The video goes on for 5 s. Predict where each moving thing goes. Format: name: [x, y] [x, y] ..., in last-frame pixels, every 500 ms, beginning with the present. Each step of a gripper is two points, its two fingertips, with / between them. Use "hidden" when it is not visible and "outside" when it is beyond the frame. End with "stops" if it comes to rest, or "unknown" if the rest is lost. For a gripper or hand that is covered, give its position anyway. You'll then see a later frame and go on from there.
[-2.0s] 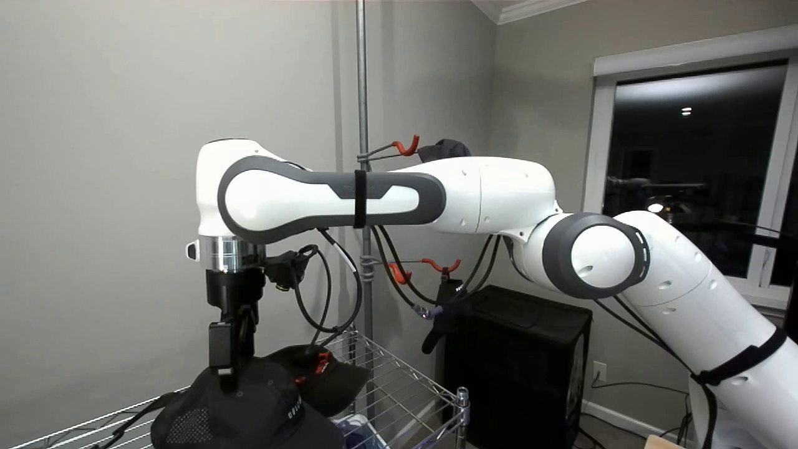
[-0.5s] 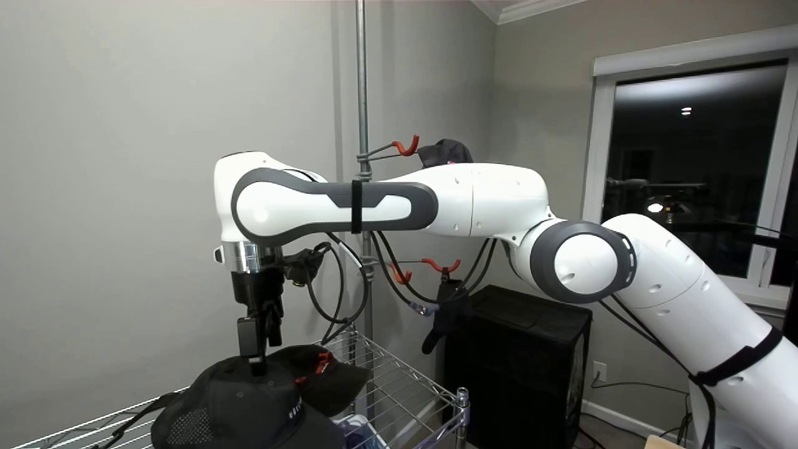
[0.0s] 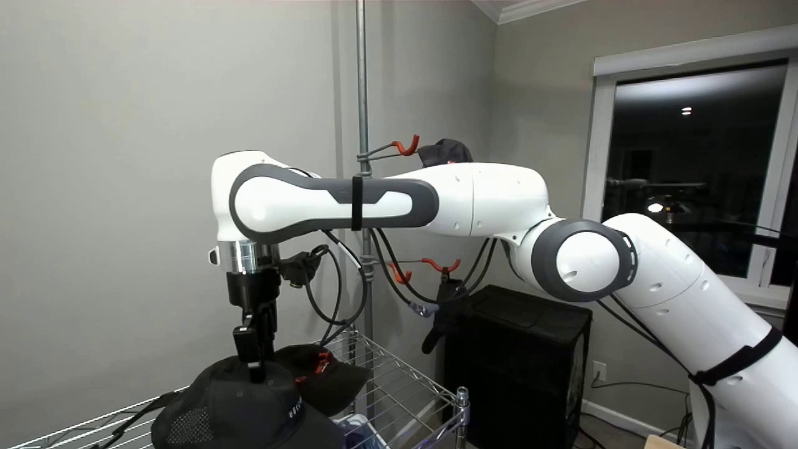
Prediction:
black mesh cap with white lettering: [244, 415] [243, 417] [257, 407] [307, 363] [338, 290] [364, 234] [400, 230] [429, 248] [451, 267] [448, 286] [445, 287]
gripper: [270, 360]/[260, 378] [264, 372]/[262, 376] [267, 369]/[267, 369] [303, 313]/[303, 314] [343, 237]/[343, 237] [372, 185]/[372, 185] [405, 185]/[405, 185] [426, 205]/[425, 206] [451, 224]/[451, 224] [451, 246]/[451, 246] [446, 249]/[446, 249]

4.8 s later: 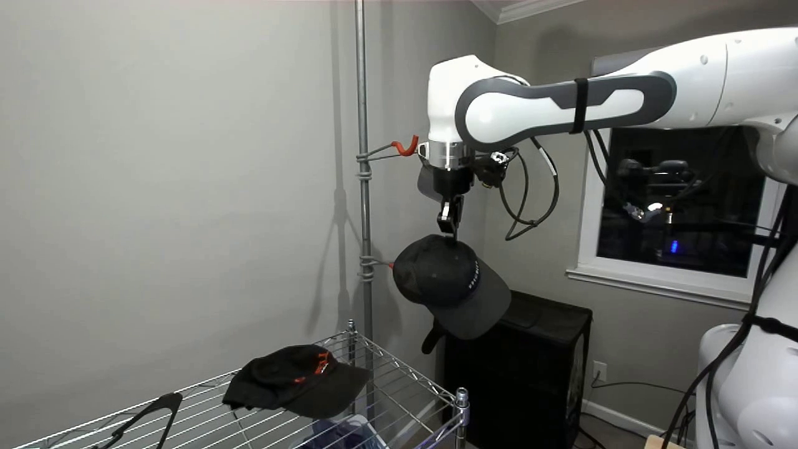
black mesh cap with white lettering: [451, 284] [435, 291] [428, 291] [422, 291] [416, 291] [414, 304] [395, 305] [407, 318] [393, 313] [407, 316] [399, 316]
gripper: [452, 244]/[451, 244] [438, 254]/[438, 254] [430, 238]/[430, 239] [423, 256]/[423, 256] [423, 259]/[422, 260] [421, 261]/[421, 262] [423, 260]/[421, 267] [422, 252]/[418, 267] [403, 249]/[400, 268] [382, 262]/[381, 284] [351, 280]/[353, 306]

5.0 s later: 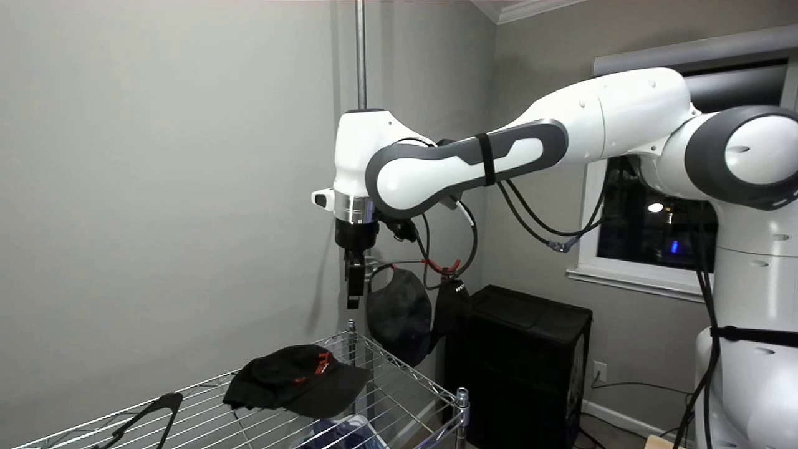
black cap with red lettering: [298, 380] [298, 380] [298, 380] [298, 380] [298, 380] [298, 380] [298, 381] [295, 383] [292, 385] [292, 373] [300, 333]
gripper: [351, 280]/[353, 306] [314, 296]/[313, 325] [302, 308]/[295, 338] [301, 318]/[292, 348] [294, 344]/[285, 376] [294, 361]/[285, 395] [289, 370]/[277, 405] [282, 392]/[272, 419] [278, 402]/[275, 410] [277, 389]/[276, 391] [283, 325]/[282, 327]

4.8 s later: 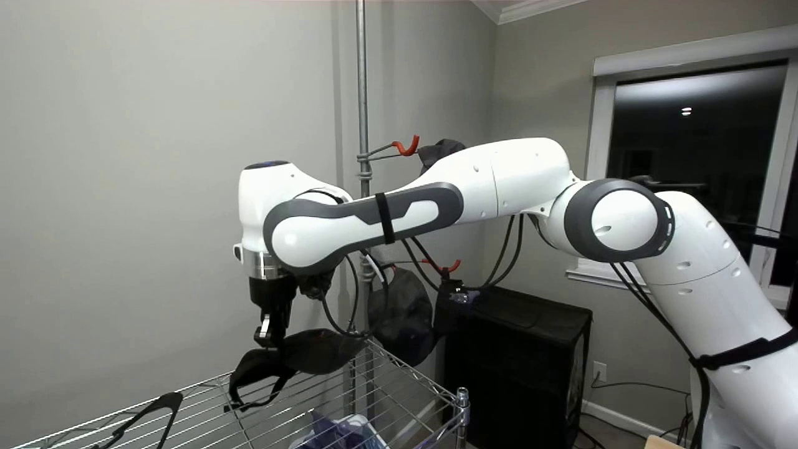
black cap with red lettering: [293, 363] [310, 287] [326, 219] [341, 176] [360, 138] [386, 120] [408, 107] [418, 101] [428, 96] [431, 99] [435, 103]
gripper: [279, 355]/[278, 357] [293, 277]/[292, 278] [311, 204]/[310, 206] [320, 161]/[319, 162] [345, 115]/[344, 117] [371, 89]/[370, 90] [396, 79]/[395, 80] [399, 76]/[398, 77] [416, 68]/[415, 70] [430, 69]/[429, 71] [427, 79]/[426, 80]

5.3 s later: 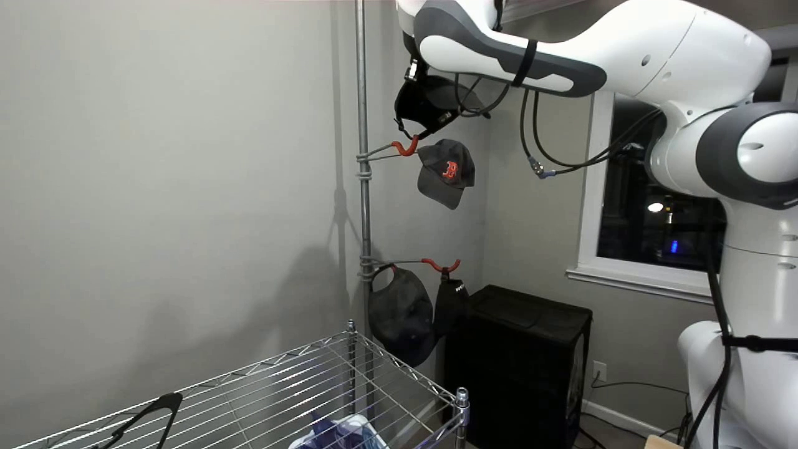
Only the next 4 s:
black cap with red lettering: [438, 105] [429, 118] [421, 131] [409, 175] [408, 188] [412, 190] stops
gripper: [423, 79]/[422, 80] [410, 104]/[409, 106] [407, 111]/[407, 112] [408, 112]/[404, 123] [415, 102]/[405, 127] [416, 101]/[404, 131] [414, 115]/[404, 144] [421, 121]/[414, 153] [424, 134]/[418, 166]

